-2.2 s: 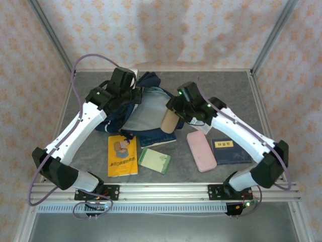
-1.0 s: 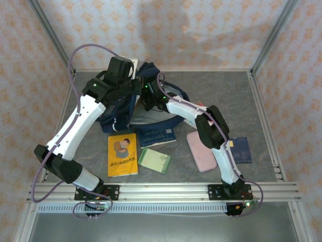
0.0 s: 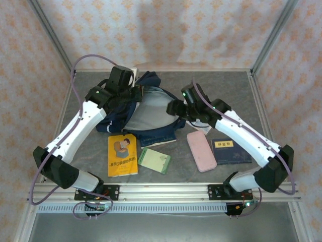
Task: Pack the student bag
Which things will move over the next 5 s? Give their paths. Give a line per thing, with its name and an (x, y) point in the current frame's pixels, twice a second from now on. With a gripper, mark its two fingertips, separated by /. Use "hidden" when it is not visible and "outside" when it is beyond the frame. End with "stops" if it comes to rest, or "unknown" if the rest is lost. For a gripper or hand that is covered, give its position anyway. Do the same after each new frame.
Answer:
pink pencil case: (201, 151) (201, 151) (200, 151) (199, 151) (198, 151) (197, 152) (197, 152) (197, 152) (197, 152) (197, 152) (194, 140)
robot's left gripper: (139, 90)/(139, 90) (143, 97)/(143, 97) (144, 98)/(144, 98) (144, 98)/(145, 98) (145, 98)/(145, 98) (144, 98)/(145, 98) (144, 98)/(145, 98) (144, 98)/(145, 98) (144, 98)/(145, 98) (144, 97)/(144, 97) (142, 96)/(142, 96)
robot's right gripper: (170, 109)/(181, 113) (193, 144)/(212, 142) (200, 146)/(217, 154) (195, 147)/(210, 156) (190, 148)/(209, 152) (189, 148)/(207, 150) (187, 149)/(205, 150) (188, 148)/(206, 148) (188, 150)/(206, 150) (189, 151)/(205, 151) (186, 137)/(202, 139)

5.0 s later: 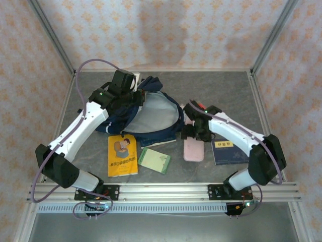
navy backpack: (137, 110) (138, 108) (139, 105) (139, 103) (139, 100) (137, 103) (135, 106) (135, 107) (134, 105) (128, 101) (121, 96)
pink pencil case: (194, 140) (167, 117) (151, 104) hidden hidden hidden hidden hidden hidden hidden hidden
small green notebook: (154, 161) (154, 161) (154, 161) (154, 161) (154, 161) (154, 161) (154, 161) (154, 161) (155, 160) (166, 157) (175, 155)
robot's left gripper: (142, 96)/(142, 96) (139, 93)/(139, 93) (138, 84)/(138, 84) (140, 82)/(140, 82) (139, 81)/(139, 81) (138, 83)/(138, 83) (141, 92)/(141, 92) (142, 95)/(143, 95) (136, 91)/(137, 91) (125, 83)/(125, 83) (105, 77)/(105, 77)
robot's right gripper: (186, 138)/(202, 139) (162, 100)/(174, 109) (141, 92)/(150, 104) (129, 89)/(139, 102) (130, 90)/(139, 102) (151, 84)/(165, 91) (178, 119)/(190, 121) (162, 152)/(174, 147) (160, 160)/(166, 156) (176, 157)/(182, 154) (178, 154)/(186, 150)

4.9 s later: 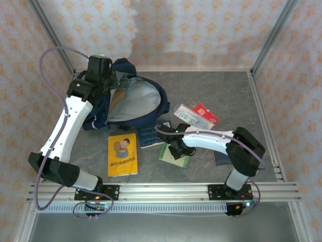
navy backpack: (123, 97) (114, 91) (112, 95) (111, 98) stops
small green notebook: (175, 155) (175, 155) (175, 155) (175, 155) (175, 155) (175, 156) (175, 156) (177, 154) (176, 153) (173, 145) (167, 127)
robot's left gripper: (108, 78)/(108, 78) (102, 71)/(102, 71) (125, 88)/(131, 86) (150, 124)/(159, 125) (159, 146)/(168, 147) (162, 151)/(170, 151) (162, 153)/(167, 153) (168, 148)/(171, 147) (171, 151)/(173, 150) (167, 138)/(169, 137) (157, 123)/(158, 122)
robot's right gripper: (179, 155)/(186, 151) (178, 149)/(189, 146) (186, 150)/(197, 148) (187, 153)/(195, 153) (187, 158)/(193, 158) (187, 158)/(192, 158) (186, 158)/(192, 159) (187, 158)/(192, 159) (187, 158)/(194, 159) (185, 143)/(203, 147) (175, 124)/(185, 131)

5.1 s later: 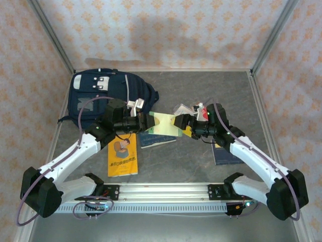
navy backpack: (111, 98) (111, 98) (111, 98) (111, 98) (111, 98) (111, 98) (110, 99) (125, 99) (138, 101) (147, 102) (154, 101)
small green notebook: (166, 124) (167, 123) (167, 123) (181, 125) (194, 130) (197, 135) (197, 134) (198, 124) (194, 111) (176, 102) hidden
robot's left gripper: (157, 123)/(158, 122) (158, 121)/(159, 120) (158, 122)/(159, 121) (140, 109)/(149, 105) (123, 91)/(137, 89) (126, 88)/(139, 86) (130, 92)/(134, 92) (136, 88)/(136, 88) (138, 77)/(138, 77) (145, 78)/(145, 78) (153, 76)/(153, 76)
robot's right gripper: (172, 123)/(181, 130) (173, 121)/(177, 126) (175, 124)/(176, 126) (183, 126)/(184, 127) (201, 130)/(202, 131) (202, 134)/(204, 134) (201, 133)/(203, 134) (205, 125)/(207, 126) (200, 111)/(202, 112) (184, 102)/(185, 103) (166, 98)/(168, 99)

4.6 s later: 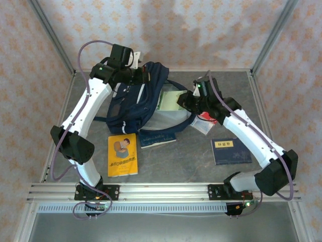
navy backpack: (148, 102) (155, 101) (151, 97) (152, 94) (147, 94) (140, 96) (138, 98) stops
yellow book: (123, 155) (123, 155) (123, 155) (123, 155) (123, 155) (123, 155) (123, 155) (123, 155) (123, 155) (126, 154) (131, 154)
robot's left gripper: (148, 77)/(148, 77) (154, 75)/(154, 75) (155, 72)/(155, 72) (150, 69)/(150, 69) (148, 69)/(148, 69) (147, 72)/(147, 72) (142, 77)/(150, 75) (114, 127)/(124, 123) (107, 153)/(118, 147) (111, 153)/(121, 147) (123, 151)/(131, 147)
robot's right gripper: (179, 101)/(180, 102) (163, 100)/(164, 101) (144, 96)/(150, 102) (148, 91)/(158, 98) (172, 91)/(183, 97) (188, 111)/(200, 115) (184, 120)/(196, 121) (167, 134)/(178, 133) (161, 140)/(172, 139) (152, 148)/(163, 147) (143, 149)/(152, 149)

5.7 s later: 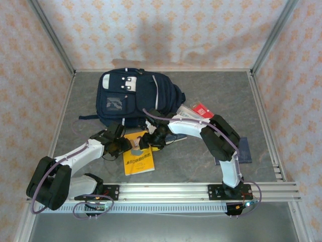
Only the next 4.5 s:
yellow book: (137, 153) (137, 152) (137, 152) (139, 138) (146, 121) (151, 111) (154, 106) (157, 102) (161, 102) (165, 104)
robot's left gripper: (124, 151)/(130, 148) (124, 151)/(130, 148) (122, 152)/(131, 148) (117, 140)/(129, 133) (126, 127)/(139, 120) (141, 112)/(147, 104) (147, 103)/(147, 102) (150, 96)/(150, 94) (150, 98)/(150, 97) (154, 104)/(158, 99)
robot's right gripper: (141, 150)/(150, 150) (143, 148)/(147, 148) (145, 149)/(145, 149) (146, 133)/(146, 133) (154, 117)/(155, 117) (160, 108)/(160, 108) (167, 107)/(171, 109) (162, 103)/(171, 114) (165, 93)/(165, 100) (171, 102)/(172, 103)

